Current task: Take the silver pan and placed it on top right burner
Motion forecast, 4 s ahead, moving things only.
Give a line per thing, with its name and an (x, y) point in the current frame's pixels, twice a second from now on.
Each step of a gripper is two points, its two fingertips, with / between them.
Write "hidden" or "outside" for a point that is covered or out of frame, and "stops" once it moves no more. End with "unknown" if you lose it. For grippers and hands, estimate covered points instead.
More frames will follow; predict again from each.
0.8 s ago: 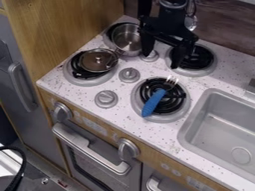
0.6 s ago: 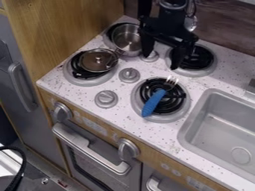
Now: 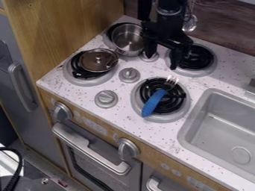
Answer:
small silver pan: (127, 41) (127, 41) (127, 41) (127, 41) (121, 44) (120, 41) (172, 37) (170, 44) (169, 50)
round metal lid: (98, 60) (98, 60) (98, 60) (98, 60) (96, 61) (97, 66) stops
black robot gripper: (149, 58)/(173, 69) (123, 51)/(143, 61) (124, 46)/(140, 56) (128, 45)/(143, 55) (127, 57)/(130, 63) (130, 50)/(133, 55) (184, 45)/(188, 49) (184, 49)/(188, 54) (184, 53)/(188, 59)

